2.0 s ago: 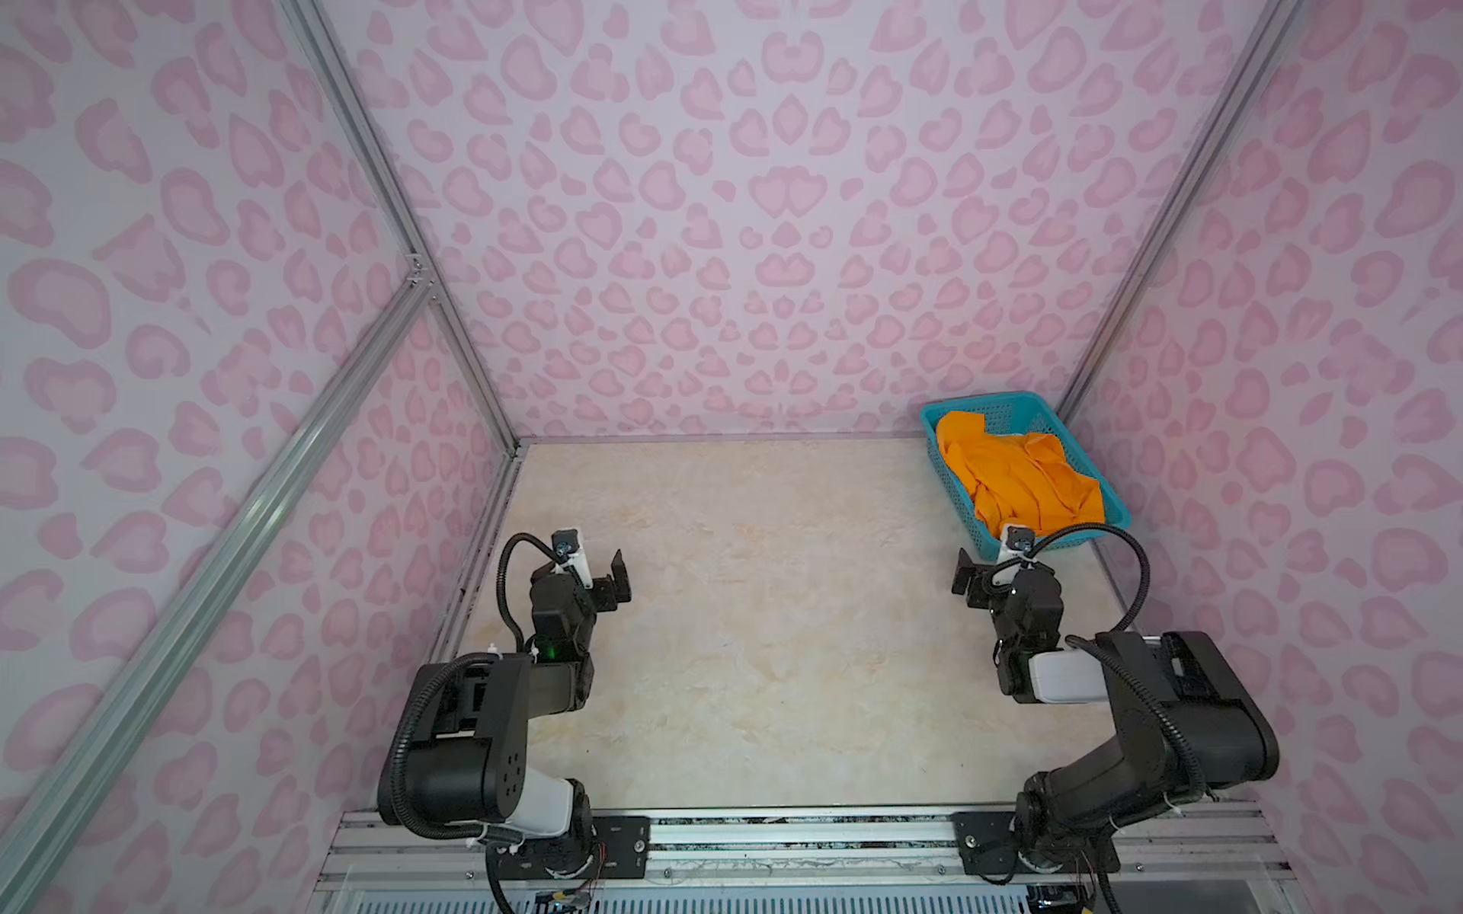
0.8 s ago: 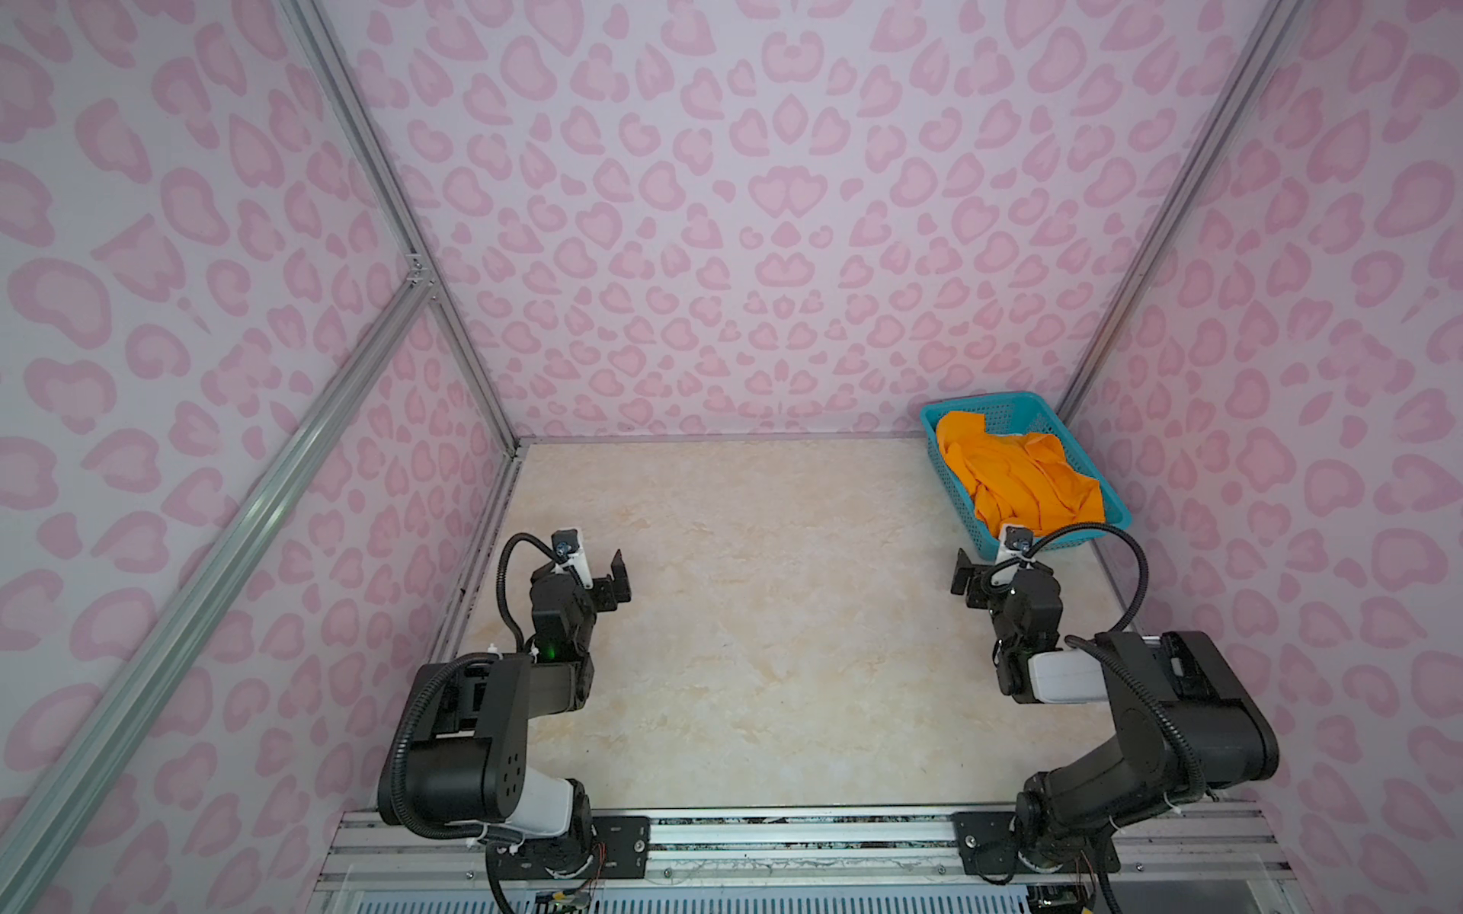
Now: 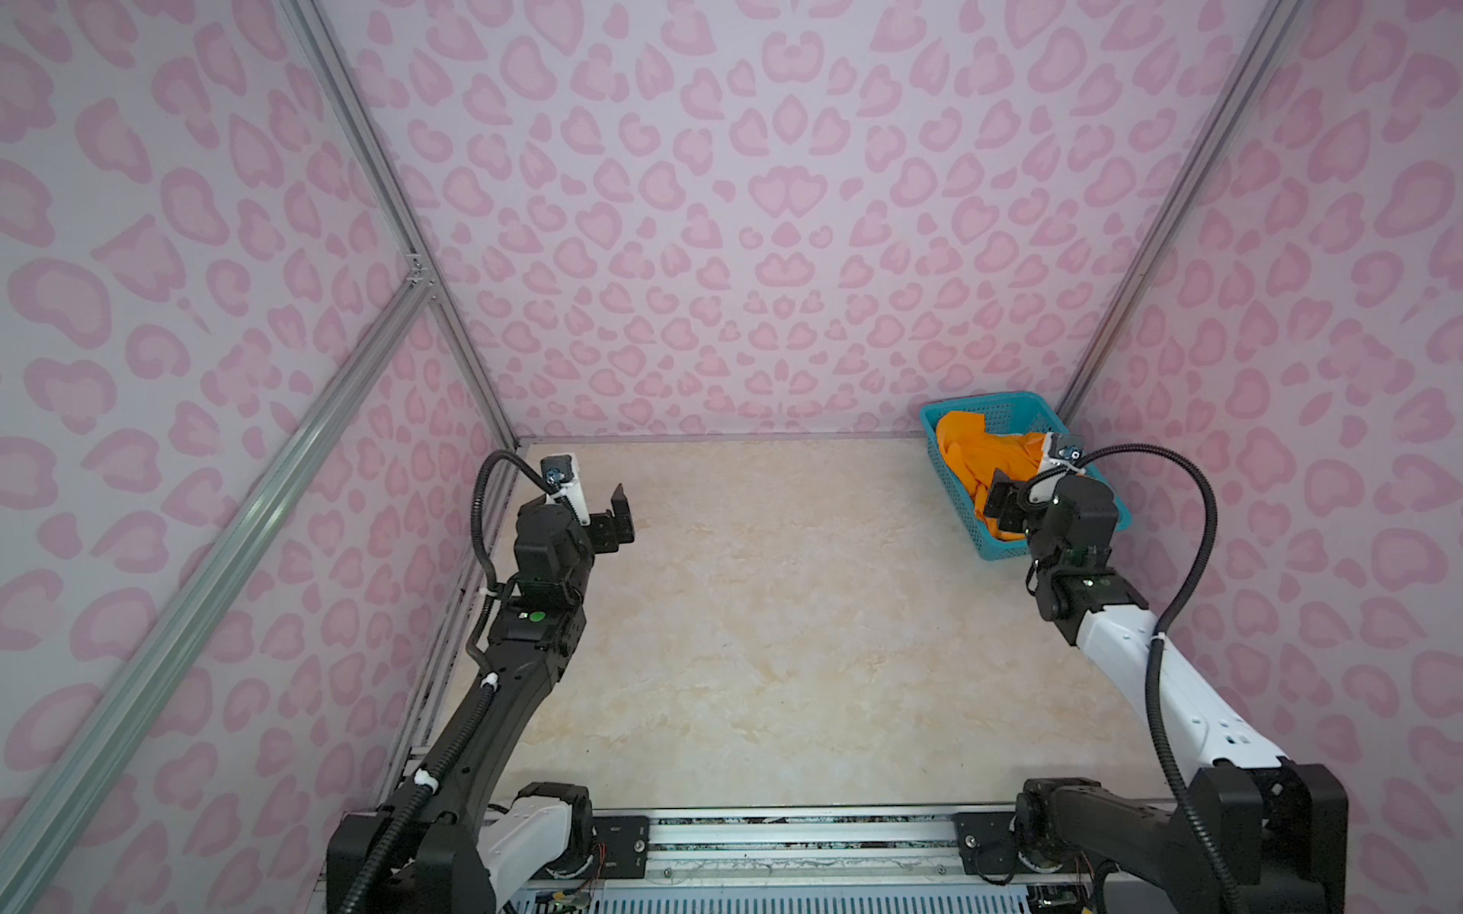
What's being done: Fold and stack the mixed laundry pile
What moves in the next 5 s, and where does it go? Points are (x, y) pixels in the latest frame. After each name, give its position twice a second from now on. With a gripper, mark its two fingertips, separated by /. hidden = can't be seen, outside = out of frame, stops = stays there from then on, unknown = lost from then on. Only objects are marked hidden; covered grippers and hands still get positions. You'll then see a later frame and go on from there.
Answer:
orange shorts: (1015, 480) (1015, 480) (1015, 480) (1015, 480) (1003, 462) (915, 484) (806, 553) (804, 570) (804, 580) stops
robot's left gripper: (559, 493)/(621, 488) (595, 502)/(655, 505) (604, 517)/(662, 520) (614, 521)/(669, 521) (614, 523)/(667, 517) (620, 525)/(670, 517) (623, 530)/(670, 521) (621, 582)/(663, 566) (669, 563)/(694, 555) (704, 579)/(727, 570) (724, 550)/(733, 545)
robot's right gripper: (999, 473)/(1058, 480) (998, 461)/(1038, 467) (977, 477)/(1002, 481) (989, 483)/(989, 483) (1000, 409)/(1000, 409) (926, 350)/(926, 350) (864, 510)/(882, 505) (784, 601)/(817, 578) (761, 678)/(798, 657) (761, 668)/(796, 654) (782, 670)/(794, 665)

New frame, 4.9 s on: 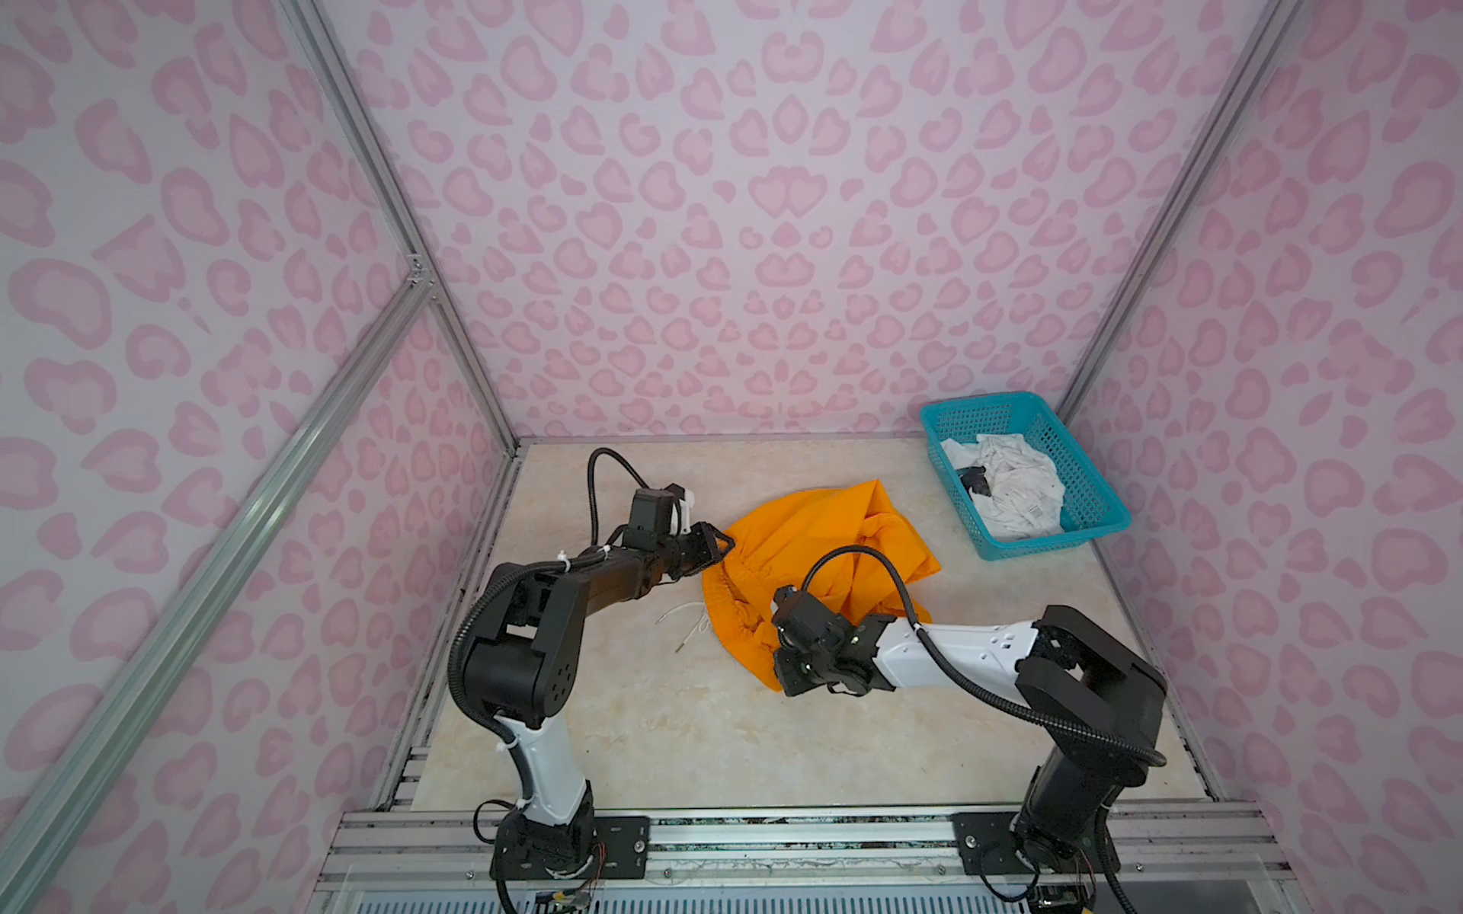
orange shorts: (812, 578) (821, 576) (811, 583) (802, 583) (805, 582) (804, 578) (793, 581) (783, 598) stops
robot's left gripper: (722, 550)/(734, 543) (723, 534)/(724, 533) (699, 533)/(699, 533) (674, 521)/(683, 514) (690, 539)/(702, 533) (636, 535)/(650, 528) (613, 553)/(629, 545) (603, 578)/(619, 571) (637, 637)/(662, 626) (667, 705)/(700, 688) (691, 690)/(702, 683)
robot's right gripper: (778, 670)/(793, 664) (810, 663)/(811, 663) (790, 706)/(805, 690) (779, 659)/(792, 650) (734, 671)/(752, 659) (751, 668)/(773, 653) (748, 676)/(748, 676) (687, 664)/(697, 656) (779, 630)/(802, 620) (852, 626)/(879, 626) (859, 635)/(887, 635)

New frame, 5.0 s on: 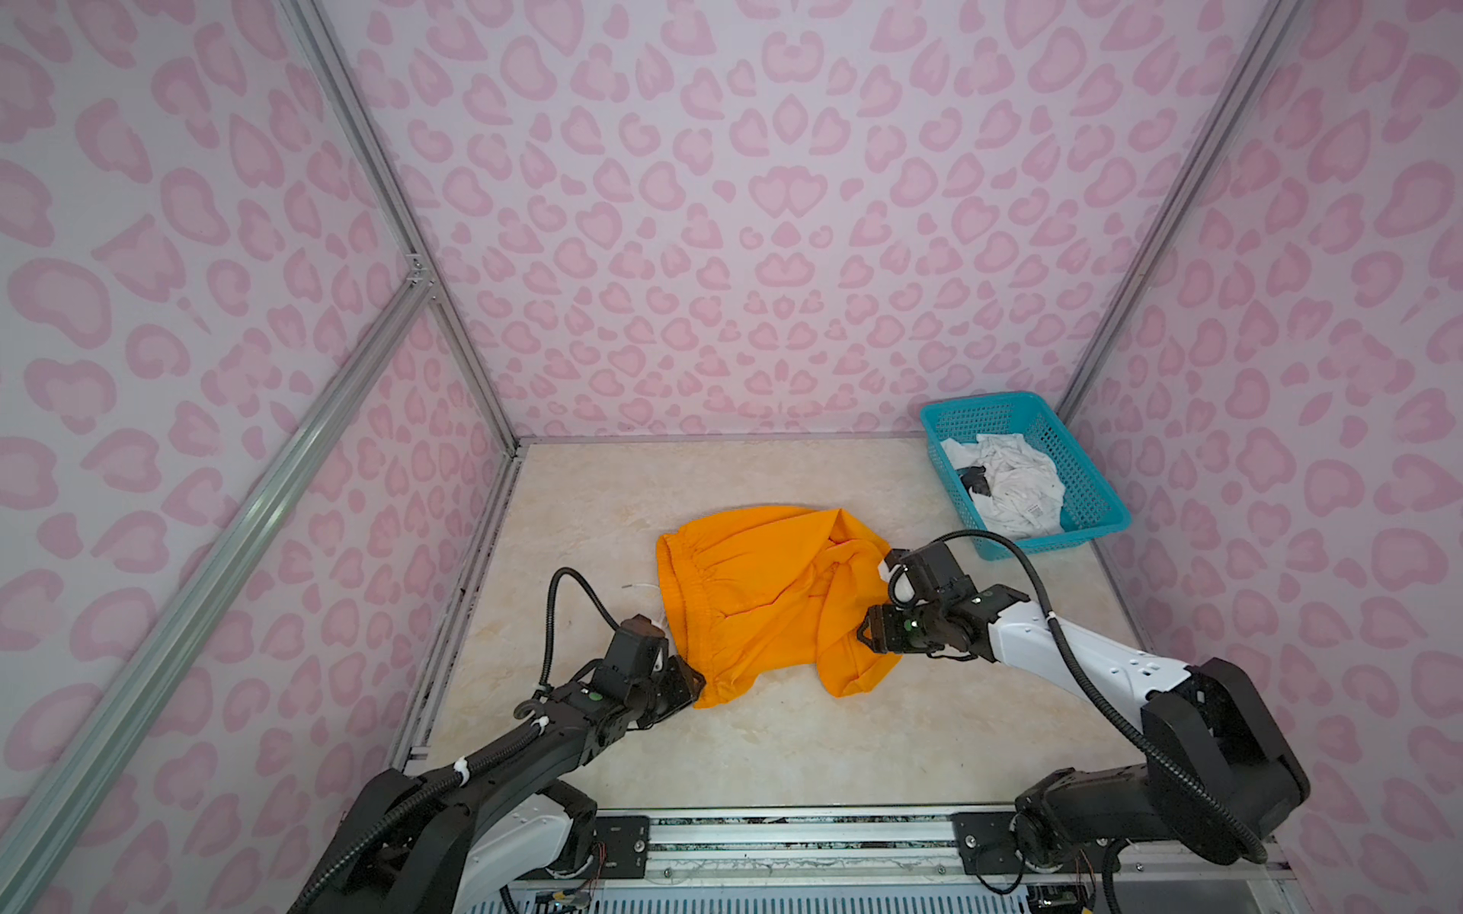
orange shorts: (775, 599) (775, 596) (775, 596) (775, 596) (775, 596) (780, 591) (787, 584) stops
robot's left gripper: (691, 689)/(704, 681) (689, 697)/(704, 688) (699, 700)/(718, 688) (698, 713)/(724, 695) (714, 710)/(730, 698) (707, 692)/(724, 679) (727, 659)/(728, 659) (709, 657)/(710, 657) (710, 679)/(738, 671) (726, 696)/(753, 676) (737, 676)/(753, 657)

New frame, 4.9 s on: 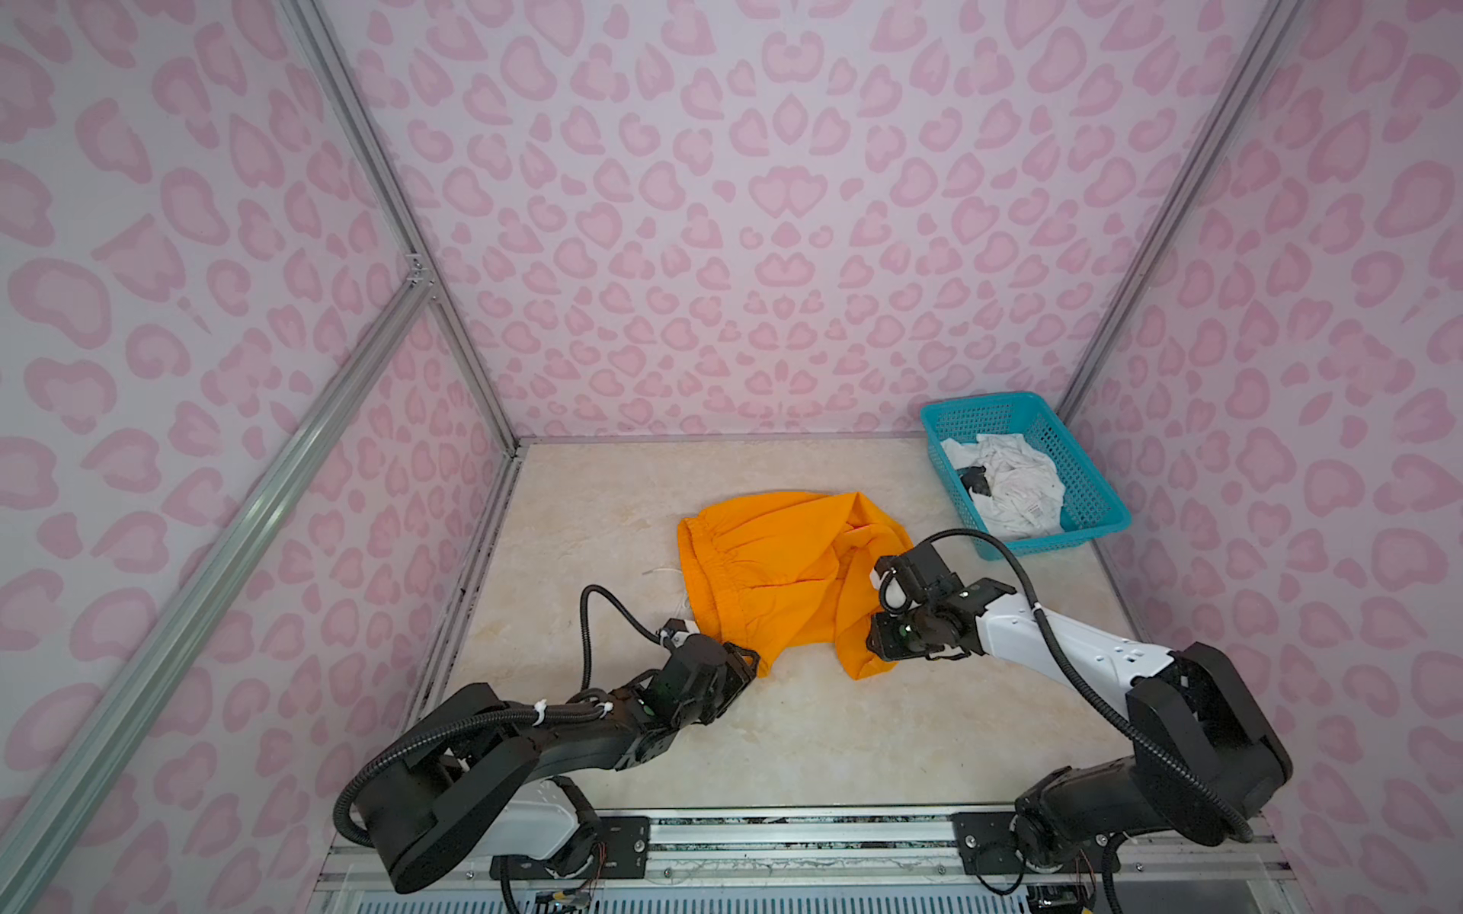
robot's left gripper: (738, 678)/(757, 656) (731, 661)/(738, 652) (728, 611)/(729, 610) (699, 587)/(701, 586) (684, 594)/(685, 593) (687, 598)/(688, 597) (685, 604)/(687, 604) stops
robot's right gripper: (868, 645)/(881, 643) (872, 648)/(885, 646) (878, 650)/(887, 649) (926, 608)/(926, 608) (883, 601)/(913, 599) (824, 674)/(848, 658) (828, 666)/(860, 655) (821, 668)/(849, 665) (838, 661)/(864, 662) (845, 656)/(856, 658) (854, 642)/(855, 642)

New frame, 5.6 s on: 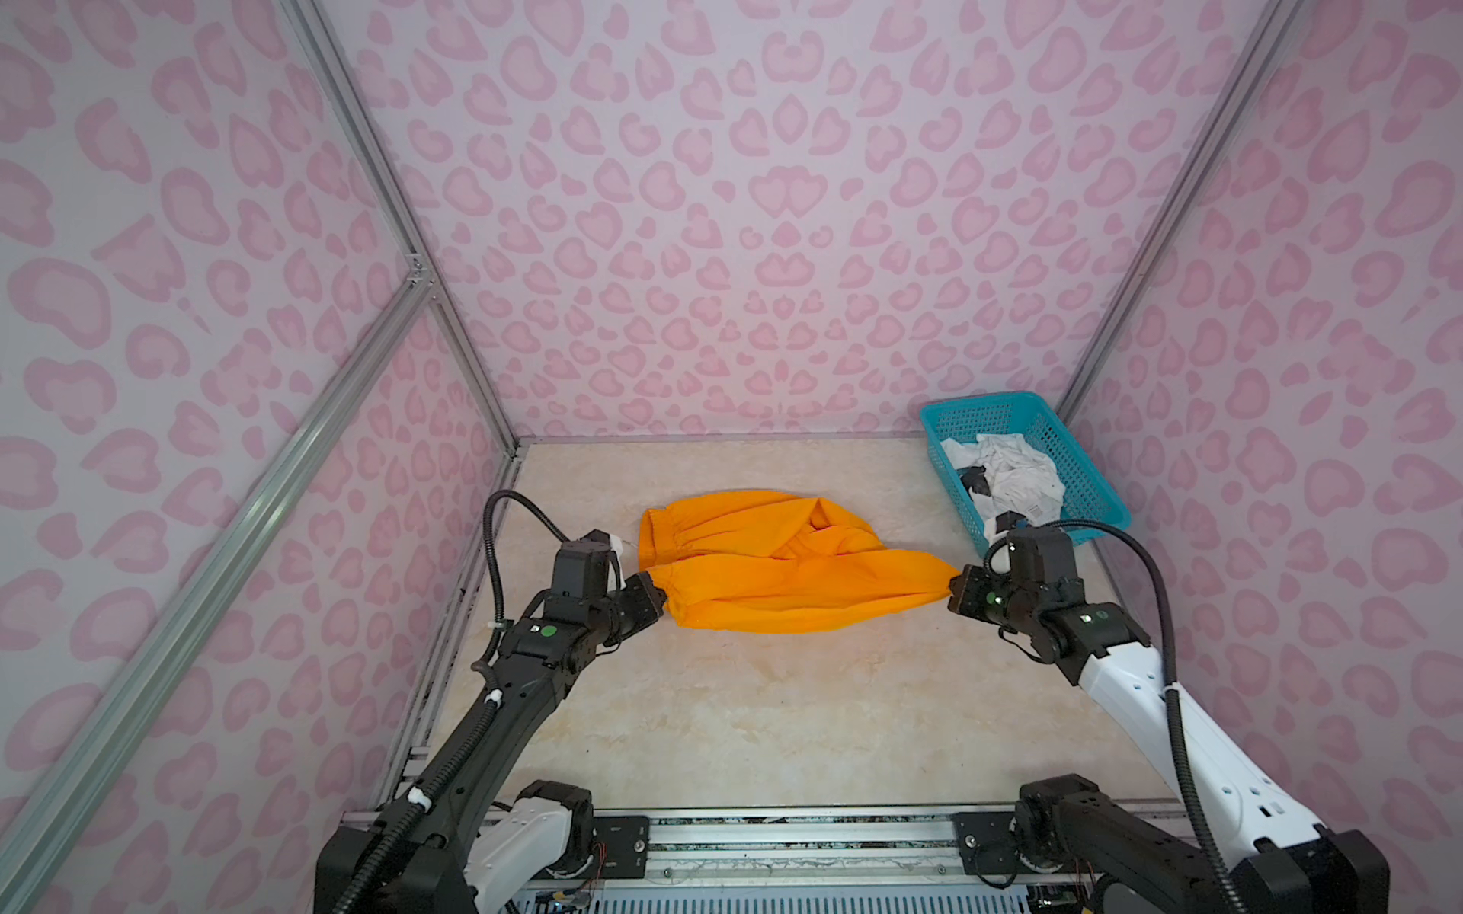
orange shorts: (777, 564) (771, 525) (803, 463) (805, 438) (796, 423) (813, 433) (786, 526) (773, 580) (772, 590) (781, 601) (784, 606)
robot's left gripper: (663, 596)/(665, 595) (648, 470)/(650, 469) (657, 339)/(659, 338) (657, 495)/(659, 495) (675, 402)/(676, 401) (684, 335)/(685, 335) (663, 594)/(664, 593) (678, 663)/(679, 662) (670, 715)/(672, 714) (657, 706)/(684, 694) (654, 610)/(666, 603)
robot's right gripper: (951, 583)/(951, 583) (998, 468)/(998, 468) (1038, 312)/(1038, 312) (1055, 411)/(1055, 411) (964, 364)/(964, 364) (1033, 296)/(1033, 296) (903, 598)/(903, 598) (942, 640)/(942, 640) (969, 610)/(977, 611) (903, 601)/(922, 603) (887, 650)/(902, 652)

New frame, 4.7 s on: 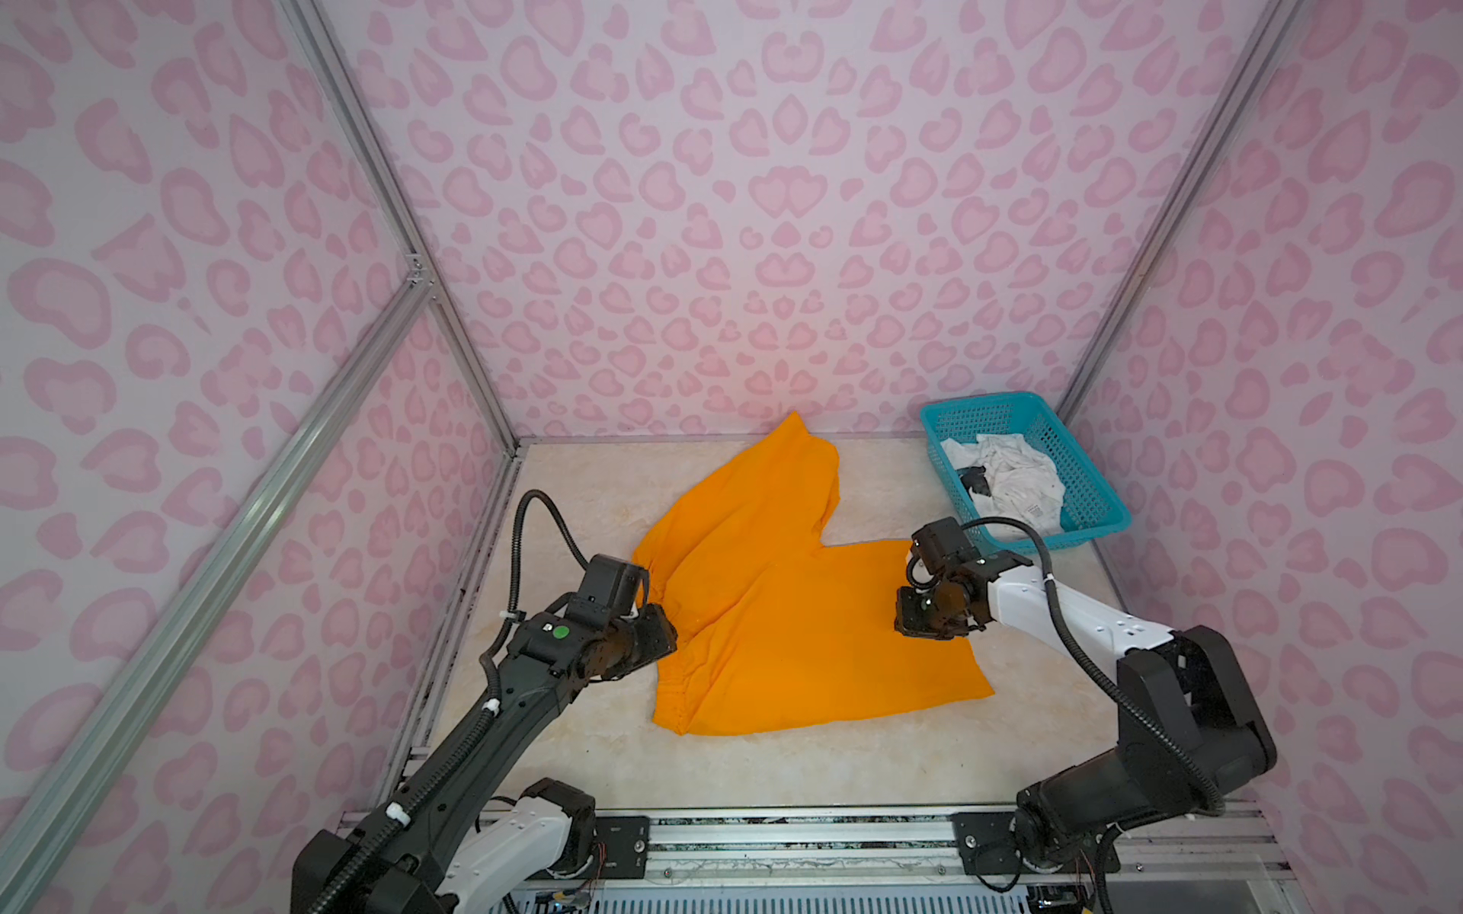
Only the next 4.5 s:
orange shorts: (784, 606) (784, 606) (779, 617) (783, 619) (786, 622) (788, 623) (796, 632) stops
robot's left gripper: (648, 647)/(675, 634) (659, 600)/(665, 596) (656, 574)/(656, 573) (654, 596)/(654, 596) (656, 598)/(656, 598) (655, 596)/(656, 596) (654, 591)/(655, 591) stops
robot's right gripper: (897, 625)/(913, 626) (880, 649)/(895, 651) (885, 681)/(901, 685) (863, 531)/(873, 533) (839, 508)/(851, 510) (828, 507)/(838, 509) (890, 545)/(890, 545) (892, 528)/(911, 531) (880, 548)/(896, 552) (870, 541)/(887, 549)

